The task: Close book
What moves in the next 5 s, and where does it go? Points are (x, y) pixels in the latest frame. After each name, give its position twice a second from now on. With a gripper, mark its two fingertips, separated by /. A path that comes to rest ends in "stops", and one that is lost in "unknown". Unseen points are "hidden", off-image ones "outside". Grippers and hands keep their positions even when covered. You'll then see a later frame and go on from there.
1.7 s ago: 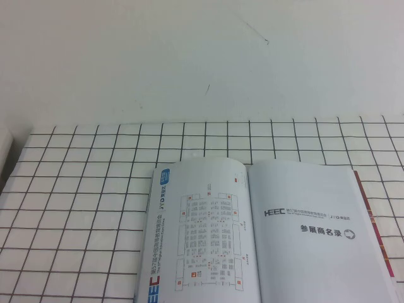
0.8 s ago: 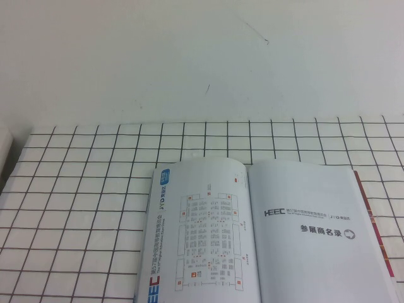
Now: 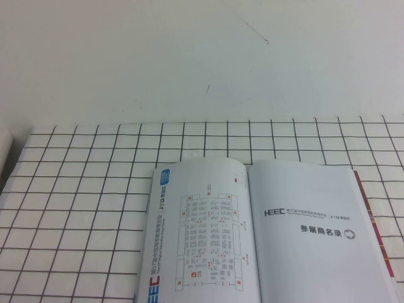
HEEC show catalogue book: (259, 232) (259, 232) (259, 232) (259, 232) (259, 232) (259, 232) (259, 232) (259, 232) (261, 231) (280, 228) (309, 223)
left gripper: outside outside outside outside outside (98, 238)/(100, 250) (117, 239)/(119, 250) (136, 240)/(137, 250) (147, 241)/(150, 253) (184, 236)/(186, 247) (271, 204)/(271, 213)
right gripper: outside outside outside outside outside (395, 212)/(397, 225) (380, 230)/(380, 245) (366, 247)/(363, 265) (360, 254)/(357, 273) stops

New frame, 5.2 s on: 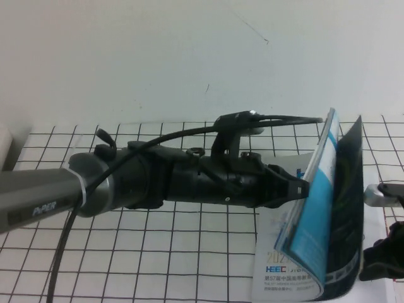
HEEC show catalogue book: (321, 221) (321, 220) (326, 231) stops
left gripper: (313, 185)/(312, 193) (265, 126)/(262, 140) (115, 111)/(121, 119) (84, 202)/(91, 208) (54, 292)/(60, 297) (49, 254)/(56, 259) (45, 215)/(52, 222) outside outside outside outside

